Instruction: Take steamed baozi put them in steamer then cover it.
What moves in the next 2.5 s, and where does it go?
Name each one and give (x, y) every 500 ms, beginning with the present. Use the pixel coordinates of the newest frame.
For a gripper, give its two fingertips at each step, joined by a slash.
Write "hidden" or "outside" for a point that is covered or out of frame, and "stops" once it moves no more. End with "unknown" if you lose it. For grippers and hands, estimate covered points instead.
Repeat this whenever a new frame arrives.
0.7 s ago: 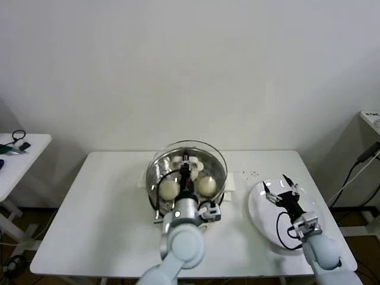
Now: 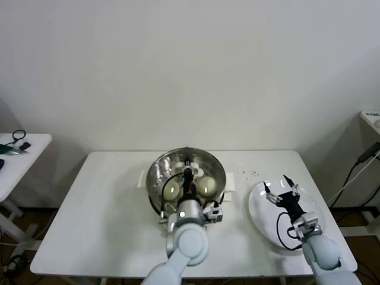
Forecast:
robot's left gripper: (186, 157)/(186, 159) (185, 158)/(185, 159) (184, 157)/(184, 163) (175, 155)/(179, 171) (158, 154)/(166, 172) (113, 158)/(135, 171)

